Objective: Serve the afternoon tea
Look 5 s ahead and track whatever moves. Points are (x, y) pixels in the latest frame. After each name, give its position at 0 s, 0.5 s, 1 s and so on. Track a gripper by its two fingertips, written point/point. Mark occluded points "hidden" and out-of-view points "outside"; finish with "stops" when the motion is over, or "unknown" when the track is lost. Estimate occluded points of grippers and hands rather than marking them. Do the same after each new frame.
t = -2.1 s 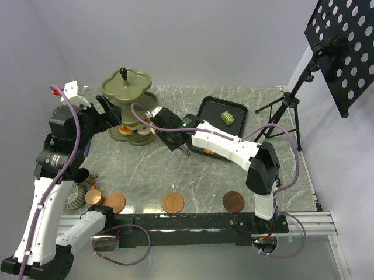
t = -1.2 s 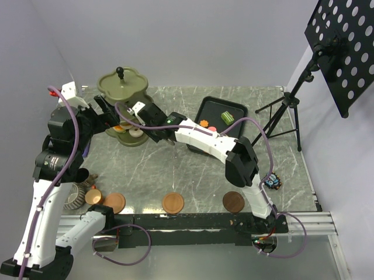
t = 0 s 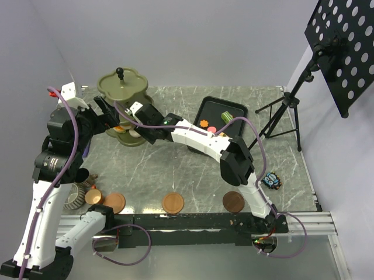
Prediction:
metal tongs: (148, 125) (152, 129) (161, 141) (184, 156) (188, 161) (185, 163) (178, 156) (163, 141) (154, 136) stops
chocolate donut: (129, 113) (159, 149) (176, 156) hidden hidden hidden hidden (143, 126) (136, 123) stops
robot's right gripper: (151, 137)/(159, 126) (154, 139)/(161, 129) (164, 147)/(172, 137) (186, 166)/(196, 155) (191, 173)/(200, 163) (191, 173)/(197, 166) (187, 163)/(193, 157) (164, 149)/(169, 143) (158, 143)/(162, 137) (157, 145)/(163, 138) (156, 146)/(164, 136)

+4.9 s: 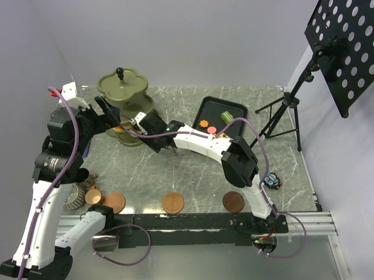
metal tongs: (154, 136) (160, 135) (183, 167) (184, 180) (181, 183) (183, 177) (186, 151) (207, 127) (222, 123) (222, 130) (222, 139)
robot's left gripper: (96, 115)/(118, 108) (96, 115)/(118, 108) (96, 115)/(119, 108) (99, 115)/(120, 108) (103, 115)/(124, 108) stops
robot's right gripper: (156, 146)/(164, 136) (162, 145)/(171, 135) (189, 148)/(199, 140) (198, 171)/(211, 160) (188, 193)/(198, 177) (186, 187)/(192, 178) (183, 162)/(189, 158) (201, 134)/(208, 131) (227, 129)/(234, 126) (223, 145)/(231, 142) (216, 153)/(230, 153)

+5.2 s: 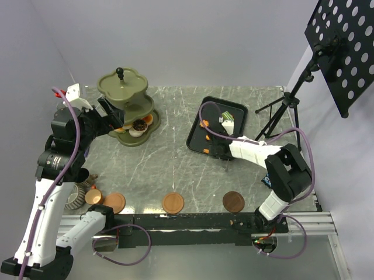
metal tongs: (223, 142) (226, 142) (230, 142) (237, 145) (237, 146) (232, 142) (214, 129) (170, 119) (163, 113) (161, 114) (180, 115)
yellow cake slice: hidden hidden (224, 139) (224, 139) (224, 139) (218, 132) (197, 114) (152, 106) (143, 101) (141, 103) (144, 102)
robot's left gripper: (102, 117)/(123, 111) (102, 118)/(123, 111) (102, 118)/(123, 111) (104, 119)/(125, 113) (104, 119)/(125, 114) (104, 119)/(125, 114) (93, 112)/(115, 104) (86, 110)/(109, 101) stops
robot's right gripper: (215, 153)/(230, 154) (222, 150)/(231, 151) (228, 149)/(237, 150) (234, 155)/(245, 154) (236, 156)/(247, 153) (238, 155)/(244, 153) (216, 136)/(222, 133) (172, 125)/(177, 122) (165, 119)/(170, 115) (161, 121)/(169, 114) (174, 116)/(181, 111)

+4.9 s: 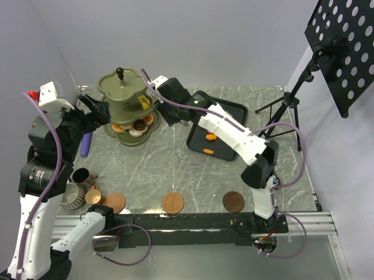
metal tongs: (167, 113) (223, 121) (239, 130) (239, 131) (238, 130) (225, 126) (180, 120) (153, 116) (146, 118) (151, 118) (191, 128)
green striped cake: (227, 118) hidden (227, 118) (227, 117) (226, 116) (211, 113) (161, 108) (131, 106) (124, 112) stops
robot's right gripper: (168, 119)/(175, 113) (219, 127)/(228, 124) (238, 139)/(248, 137) (239, 139)/(248, 136) (239, 138)/(245, 136) (228, 133)/(233, 130) (184, 131)/(189, 128) (160, 125)/(164, 120) (155, 124)/(162, 116) (158, 127)/(165, 119) (177, 128)/(185, 121)

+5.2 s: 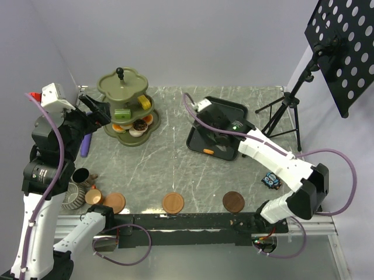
metal tongs: (209, 132) (216, 137) (214, 136) (214, 130) (195, 111) (167, 94) (155, 95) (172, 103) (213, 129) (219, 141) (219, 142)
orange flower cookie: hidden (204, 123) (204, 123) hidden hidden (150, 74) (134, 80) (134, 86) stops
robot's left gripper: (86, 112)/(108, 103) (87, 112)/(109, 103) (87, 112)/(109, 103) (86, 112)/(108, 103) (83, 113)/(106, 103) (73, 114)/(96, 102) (73, 114)/(95, 102) (73, 114)/(96, 103) stops
robot's right gripper: (207, 140)/(216, 135) (216, 144)/(224, 140) (215, 142)/(223, 137) (216, 141)/(222, 138) (209, 119)/(215, 115) (165, 100)/(171, 95) (153, 106)/(161, 99) (163, 102)/(170, 96) (214, 138)/(222, 134) (219, 149)/(227, 146) (219, 149)/(228, 146)

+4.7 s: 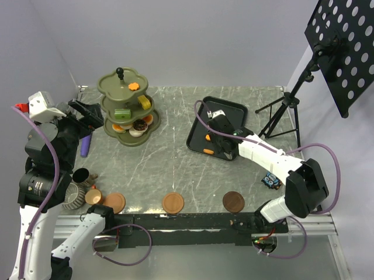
metal tongs: (220, 142) (219, 143) (213, 127) (192, 118) (178, 133) (174, 140) (170, 143) (170, 143) (174, 135) (171, 147) (173, 152)
pink round cookie: hidden hidden (174, 125) (165, 130) (160, 132) (160, 132) hidden hidden (154, 132) stops
robot's right gripper: (219, 148)/(228, 145) (219, 149)/(228, 147) (218, 140)/(224, 138) (183, 111)/(188, 109) (183, 145)/(188, 140) (177, 151)/(184, 144) (176, 151)/(182, 144) (180, 152)/(183, 147) (183, 140)/(186, 136) (180, 157)/(187, 150) (175, 163)/(186, 155)

